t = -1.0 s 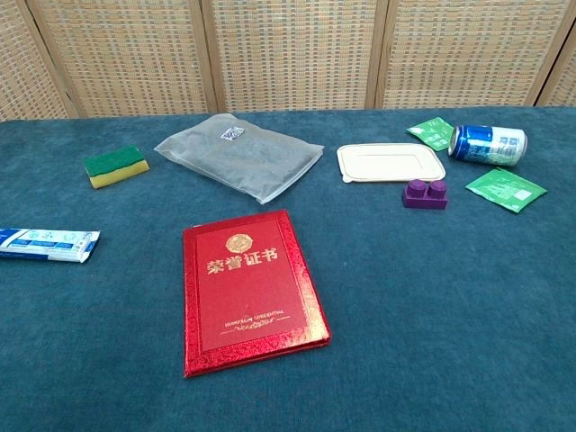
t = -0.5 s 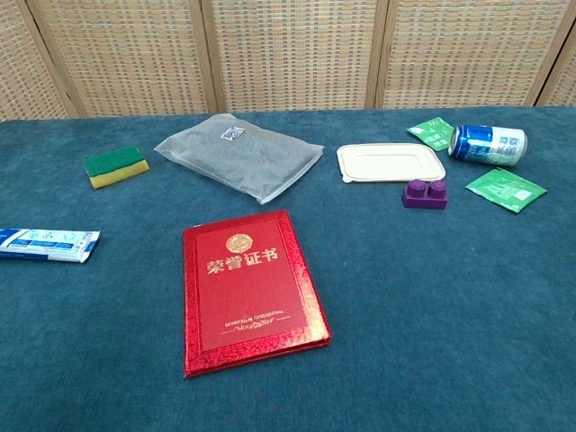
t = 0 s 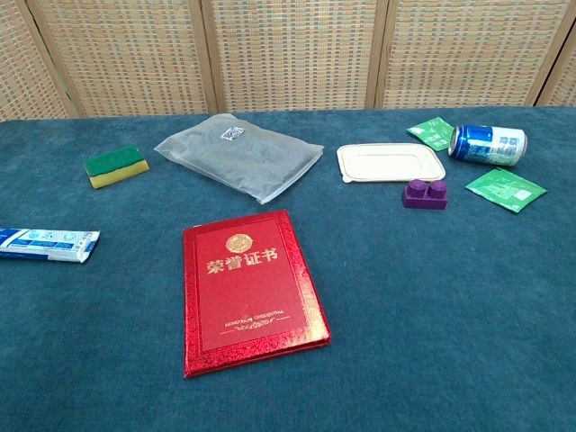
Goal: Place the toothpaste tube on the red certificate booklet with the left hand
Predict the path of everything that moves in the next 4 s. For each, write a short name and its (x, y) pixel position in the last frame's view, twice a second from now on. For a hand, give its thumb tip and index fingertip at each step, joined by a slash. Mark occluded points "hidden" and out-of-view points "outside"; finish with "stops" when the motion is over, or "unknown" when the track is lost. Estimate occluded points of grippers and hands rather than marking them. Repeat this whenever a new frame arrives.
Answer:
blue and white toothpaste tube: (32, 244) (33, 243) (39, 236) (68, 214) (142, 220) (209, 254) (244, 272) stops
silver five-fingered robot hand: outside (2, 250)/(27, 219) (11, 247)/(25, 223) (37, 221)/(51, 196) (114, 224)/(130, 199) (178, 249)/(198, 228) (209, 261)/(227, 243) (204, 251)/(292, 176) (14, 130)/(49, 4)

